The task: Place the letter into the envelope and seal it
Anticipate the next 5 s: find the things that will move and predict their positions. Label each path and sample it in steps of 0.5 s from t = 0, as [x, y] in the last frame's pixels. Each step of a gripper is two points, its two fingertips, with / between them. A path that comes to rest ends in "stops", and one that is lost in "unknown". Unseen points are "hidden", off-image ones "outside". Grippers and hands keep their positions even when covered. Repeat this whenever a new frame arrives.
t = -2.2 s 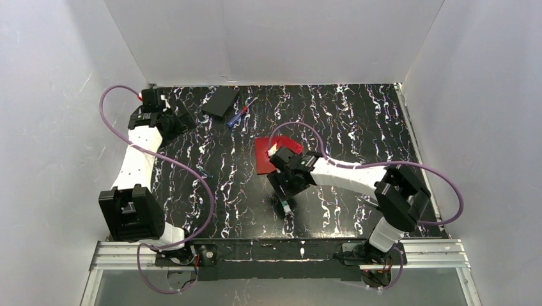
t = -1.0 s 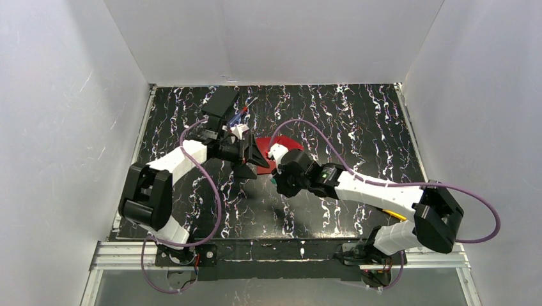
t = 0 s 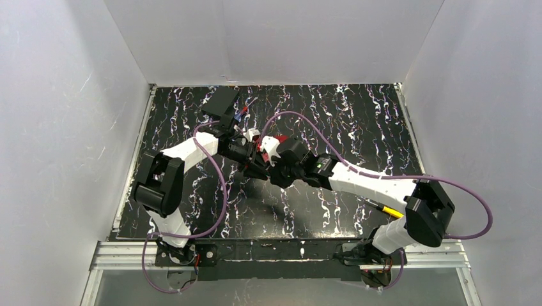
green and white glue stick: hidden [278, 161] [292, 93] [288, 84] [285, 84] [283, 86] [281, 88] [278, 92] [278, 94] [278, 98] [273, 102]
small white glue cap: hidden [285, 165] [300, 96] [297, 86] hidden hidden hidden hidden hidden hidden hidden
robot's left gripper: [269, 179]/[271, 176] [274, 160]/[276, 159] [290, 96]/[291, 95] [287, 88]/[287, 86] [281, 87]/[282, 86] [282, 89]/[282, 88] [281, 91]/[282, 89] [280, 101]/[281, 99] [281, 100]/[281, 99] [280, 103]/[280, 102] [278, 111]/[278, 109]
robot's right gripper: [272, 180]/[275, 177] [279, 159]/[294, 150] [292, 101]/[296, 115] [299, 81]/[294, 93] [294, 77]/[292, 86] [289, 83]/[288, 87] [285, 88]/[286, 92] [284, 90]/[284, 94] [282, 93]/[283, 97] [284, 97]/[285, 100] [284, 107]/[285, 108]

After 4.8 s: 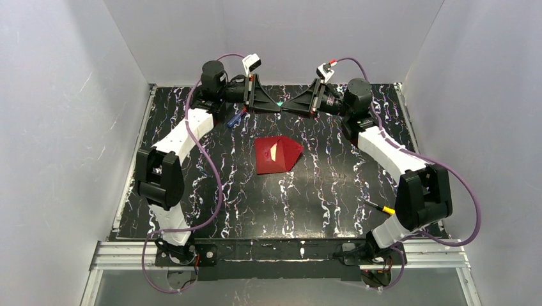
green and white glue stick: [279, 104] [261, 97] [262, 112] [269, 135] [265, 145] hidden hidden hidden hidden [274, 118] [274, 120]
robot's left gripper: [279, 109]/[279, 108] [258, 100]/[258, 98] [262, 116]/[262, 114] [268, 141]/[270, 140] [264, 150]/[266, 149] [266, 152]/[268, 151] [274, 155]/[276, 154] [275, 152]/[277, 151] [279, 142]/[280, 140] [278, 126]/[280, 125] [278, 125]/[280, 124]
robot's right gripper: [284, 104]/[284, 106] [295, 110]/[296, 109] [325, 153]/[330, 153] [335, 172]/[340, 172] [332, 171]/[343, 171] [327, 150]/[345, 149] [274, 161]/[284, 146] [271, 157]/[275, 148] [273, 147]/[277, 143] [270, 132]/[274, 131] [265, 133]/[280, 130]

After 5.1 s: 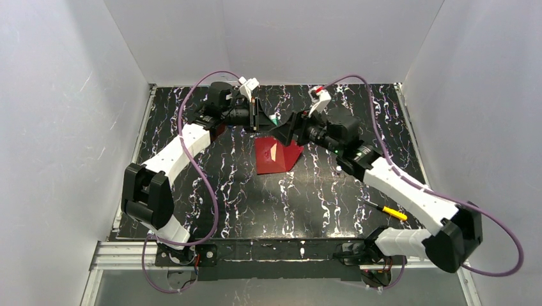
green and white glue stick: [274, 121] [276, 134] [276, 134] [274, 127] [274, 121] [273, 119] [272, 120] [274, 122] [274, 114] [273, 123] [273, 129]
robot's left gripper: [278, 130]/[279, 129] [279, 137]/[279, 138] [278, 137]/[279, 138] [277, 125]/[279, 126] [279, 124]/[280, 124] [277, 126]/[278, 127] [277, 125]/[278, 126] [280, 127]/[279, 128] [280, 117]/[280, 118] [273, 132]/[273, 133] [275, 141]/[275, 142]
robot's right gripper: [271, 130]/[286, 126] [269, 121]/[279, 121] [270, 124]/[276, 123] [272, 114]/[276, 115] [272, 108]/[279, 111] [270, 108]/[280, 111] [270, 109]/[273, 110] [277, 112]/[278, 110] [279, 102]/[282, 104] [273, 108]/[291, 114] [274, 132]/[280, 125]

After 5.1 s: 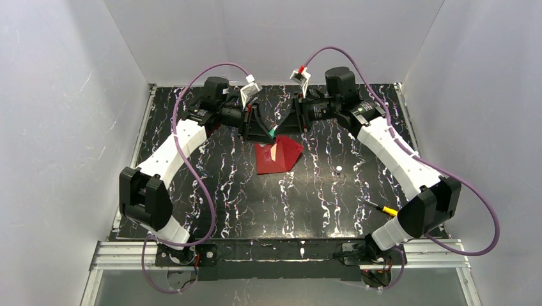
green and white glue stick: [274, 131] [268, 126] [268, 131] [271, 137] [269, 136] [266, 131] [267, 128] [271, 130] [271, 129] [268, 124] [269, 120]
robot's left gripper: [275, 141]/[275, 142] [269, 132]/[270, 134] [268, 137]/[268, 139] [273, 147]/[273, 148] [273, 147]/[273, 148] [264, 132]/[265, 134] [268, 133]/[269, 135] [274, 139]/[274, 140] [273, 134]/[274, 136] [267, 131]/[269, 135] [269, 131]/[269, 132]
robot's right gripper: [275, 132]/[277, 129] [271, 123]/[272, 123] [267, 110]/[278, 115] [271, 134]/[273, 129] [273, 134]/[274, 134] [269, 123]/[270, 124] [266, 103]/[279, 112] [266, 126]/[277, 124] [270, 123]/[273, 123] [271, 116]/[273, 117] [268, 116]/[274, 117]

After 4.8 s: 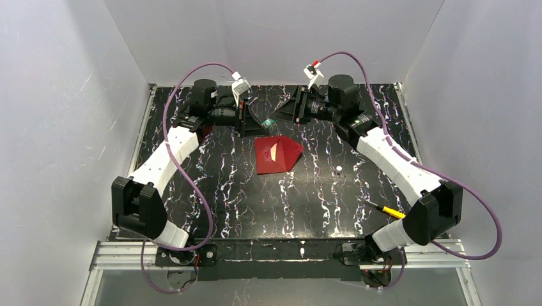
green and white glue stick: [268, 123] [270, 114] [268, 115] [268, 118] [280, 131] hidden hidden hidden hidden hidden hidden
robot's left gripper: [269, 131]/[269, 133] [269, 128]/[270, 129] [268, 130]/[269, 131] [265, 127]/[270, 132] [232, 129]/[248, 130] [241, 146]/[248, 141] [259, 138]/[260, 138] [260, 148]/[260, 148] stops
robot's right gripper: [270, 115]/[275, 116] [264, 121]/[269, 123] [263, 119]/[265, 121] [263, 121]/[266, 122] [278, 129]/[282, 128] [270, 153]/[275, 151] [268, 157]/[273, 155] [266, 152]/[271, 150] [265, 151]/[270, 149] [264, 147]/[268, 145] [265, 156]/[269, 153]

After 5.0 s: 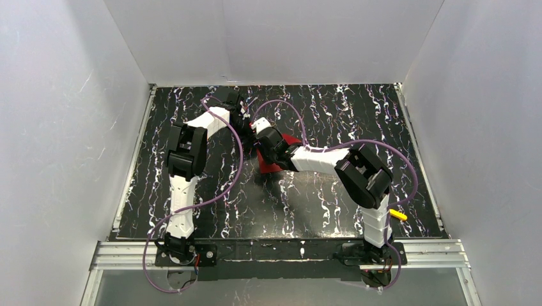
green and white glue stick: hidden hidden hidden hidden hidden hidden [296, 150] [309, 184] [311, 186] [313, 188] [314, 189]
robot's right gripper: [265, 156]/[269, 153] [264, 145]/[269, 143] [266, 156]/[271, 154] [266, 147]/[270, 145] [269, 157]/[274, 155] [268, 149]/[273, 147] [297, 142]/[301, 142] [305, 189]/[309, 190] [308, 190]/[318, 192] [313, 168]/[320, 169] [305, 152]/[305, 153]

